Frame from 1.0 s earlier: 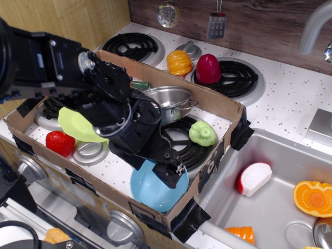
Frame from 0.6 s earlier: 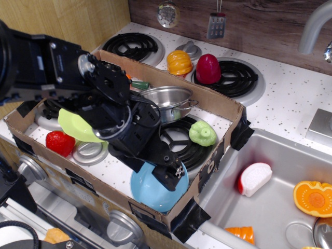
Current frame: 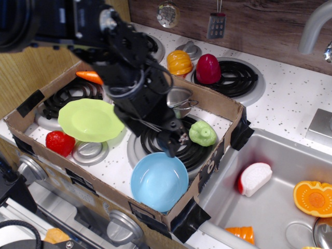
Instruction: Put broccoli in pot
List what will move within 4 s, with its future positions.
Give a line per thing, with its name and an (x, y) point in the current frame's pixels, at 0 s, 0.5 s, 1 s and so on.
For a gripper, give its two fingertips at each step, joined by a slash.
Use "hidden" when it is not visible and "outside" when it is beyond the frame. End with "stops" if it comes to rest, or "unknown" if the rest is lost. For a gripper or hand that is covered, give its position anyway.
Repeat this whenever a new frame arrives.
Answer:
light green toy broccoli: (202, 133) (202, 133) (202, 133) (202, 133) (197, 132) (190, 131) (183, 129) (164, 90) (165, 65)
black robot gripper: (172, 155)/(138, 135) (196, 155)/(162, 136) (203, 152)/(172, 136) (210, 149)/(183, 136) (200, 148)/(183, 134) (186, 148)/(181, 131) (171, 148)/(178, 128) (153, 106)/(161, 89) (153, 80)/(161, 64)

